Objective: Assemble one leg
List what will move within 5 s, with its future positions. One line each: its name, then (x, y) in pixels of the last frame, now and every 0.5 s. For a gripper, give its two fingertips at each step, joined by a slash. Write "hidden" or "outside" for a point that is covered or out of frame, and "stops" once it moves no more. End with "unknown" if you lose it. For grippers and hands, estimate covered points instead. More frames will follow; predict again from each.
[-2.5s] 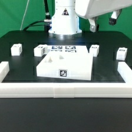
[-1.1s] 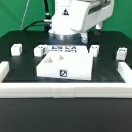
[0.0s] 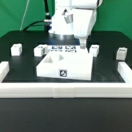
white square tabletop: (66, 65) (66, 65) (66, 65) (66, 65) (68, 66) (71, 68) (74, 69) (79, 71) (91, 75) (98, 76) (97, 76)
gripper: (84, 48)/(87, 41) (77, 53)/(79, 47) (75, 59)/(77, 52) (76, 57)/(77, 54) (76, 56)/(76, 55) (76, 56)/(76, 55) (79, 58)/(79, 57) (83, 60)/(83, 60) (93, 63)/(93, 62) (99, 63)/(99, 63) (99, 65)/(98, 61)

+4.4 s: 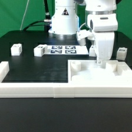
gripper: (99, 64)/(99, 63) (99, 64)/(99, 63) (100, 67)/(97, 60) (100, 67)/(97, 59) (98, 56)/(99, 49) (95, 56)/(101, 50) (95, 54)/(110, 50) (102, 51)/(121, 50) (106, 50)/(124, 51) (112, 49)/(130, 51) (109, 49)/(127, 51)

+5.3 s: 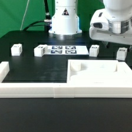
white table leg: (122, 54) (122, 54) (121, 54) (120, 53) (119, 53) (118, 47) (116, 42) (113, 44) (118, 39) (116, 39) (114, 39)
gripper: (110, 47)/(127, 49) (111, 49)/(129, 51) (112, 53)/(129, 55) (115, 53)/(125, 54) (116, 53)/(124, 54) (114, 42)/(122, 43) (116, 42)/(124, 42) (108, 44)/(117, 43) (114, 37)/(123, 36) (118, 36)/(127, 35) (106, 35)/(114, 34)

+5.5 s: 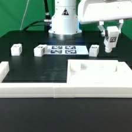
white table leg: (112, 39) (116, 43) (117, 44) (119, 50) (121, 57) (123, 62) (123, 64) (123, 65) stops
gripper: (107, 36)/(116, 35) (111, 40)/(121, 39) (111, 40)/(121, 40) (113, 44)/(123, 43) (118, 52)/(128, 51) (118, 57)/(128, 56) (118, 61)/(128, 60) (116, 61)/(130, 60) (111, 62)/outside (111, 54)/outside (111, 55)/outside

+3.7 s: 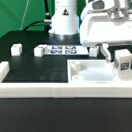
gripper: (113, 62)/outside (111, 62)/outside (112, 52)/outside (109, 58)/outside (111, 57)/outside (113, 59)/outside (117, 58)/(128, 56) (117, 57)/(129, 57) (118, 56)/(128, 59) (123, 56)/(129, 60) (120, 54)/outside

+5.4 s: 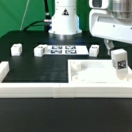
white table leg: (120, 65) (120, 65) (120, 65) (121, 65) stops
gripper: (113, 56)/outside (110, 59)/outside (110, 61)/outside (116, 60)/(128, 59) (117, 59)/(129, 60) (119, 58)/(127, 62) (120, 58)/(126, 62) (115, 57)/outside (111, 59)/outside (110, 61)/outside (117, 61)/(128, 59)

